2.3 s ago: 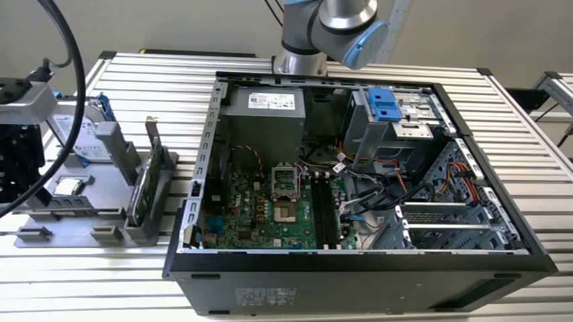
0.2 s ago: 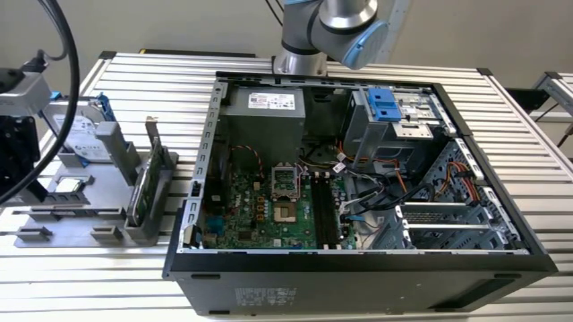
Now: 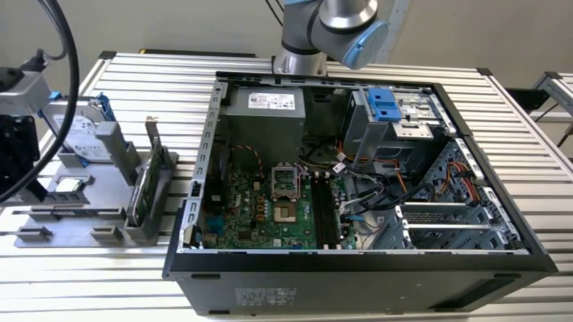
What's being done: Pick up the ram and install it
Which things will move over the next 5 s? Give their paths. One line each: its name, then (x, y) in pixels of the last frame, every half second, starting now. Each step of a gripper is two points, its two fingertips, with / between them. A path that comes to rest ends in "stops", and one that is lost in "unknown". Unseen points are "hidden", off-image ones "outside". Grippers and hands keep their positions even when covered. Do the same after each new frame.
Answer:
RAM stick: (37, 198) (36, 196) (35, 195) (35, 194) (34, 193) (34, 193) (33, 192) (32, 192) (30, 191) stops
gripper: (37, 198)/(37, 198) (36, 197)/(36, 197) (35, 196)/(35, 196) (34, 196)/(34, 196) (33, 194)/(33, 194) (32, 193)/(32, 193) (31, 192)/(31, 192) (30, 192)/(30, 192) stops

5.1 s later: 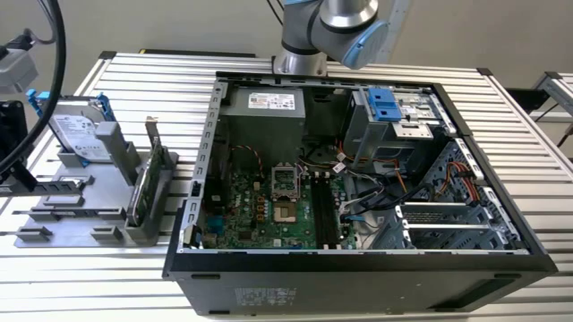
RAM stick: (28, 188) (26, 187) (26, 185) (24, 184) (23, 183) (22, 182) (21, 181) (20, 180) stops
gripper: (27, 188)/(27, 188) (26, 187)/(26, 187) (24, 186)/(24, 186) (23, 185)/(23, 185) (22, 183)/(22, 183) (21, 182)/(21, 182) (20, 181)/(20, 181) (19, 180)/(19, 180) stops

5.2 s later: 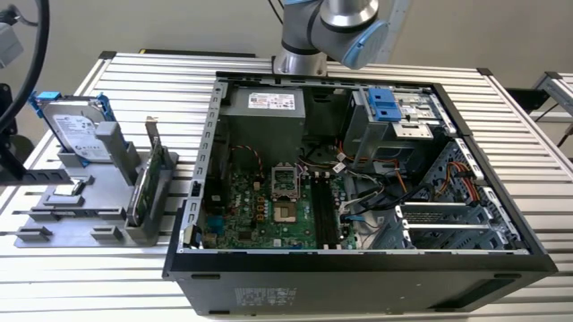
RAM stick: (18, 177) (17, 177) (17, 176) (16, 175) (15, 174) (14, 173) (14, 172) (13, 171) stops
gripper: (16, 177)/(16, 177) (15, 176)/(15, 176) (14, 175)/(14, 175) (13, 175)/(13, 175) (12, 174)/(12, 174) (11, 173)/(11, 173) (10, 172)/(10, 172) (9, 171)/(9, 171) (8, 169)/(8, 169) stops

